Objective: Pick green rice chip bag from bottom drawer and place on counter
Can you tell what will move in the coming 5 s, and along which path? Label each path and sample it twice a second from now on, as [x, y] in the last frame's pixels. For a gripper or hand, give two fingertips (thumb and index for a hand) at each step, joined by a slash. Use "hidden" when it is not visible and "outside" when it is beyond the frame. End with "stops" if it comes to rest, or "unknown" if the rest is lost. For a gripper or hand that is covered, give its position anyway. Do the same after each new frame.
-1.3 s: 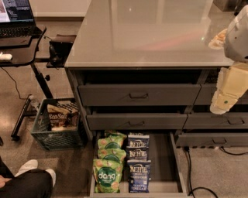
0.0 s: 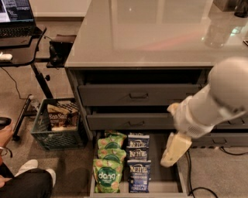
robot gripper: [165, 165]/[168, 109] [153, 175]/[155, 123] [149, 179]/[150, 127] [144, 181]/[147, 131] [138, 181]/[142, 134] [133, 179]/[136, 134] [129, 177]/[133, 134] [127, 176]/[132, 135] [124, 175]/[129, 137] [122, 177]/[125, 141] [121, 178]/[124, 143]
human hand on the left: [11, 122]/[7, 118] outside outside outside outside outside outside [4, 123]/[1, 121] [2, 125]/[0, 124] outside outside

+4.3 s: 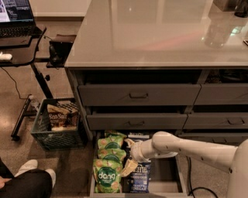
robot gripper: [122, 176]/[125, 140] [121, 178]/[124, 143] [119, 177]/[122, 149] [116, 175]/[118, 156] [113, 174]/[115, 158] [110, 175]/[112, 159] [107, 177]/[110, 161] [107, 176]/[110, 162] [107, 175]/[111, 163] [107, 174]/[111, 163] [111, 169]/[115, 158]

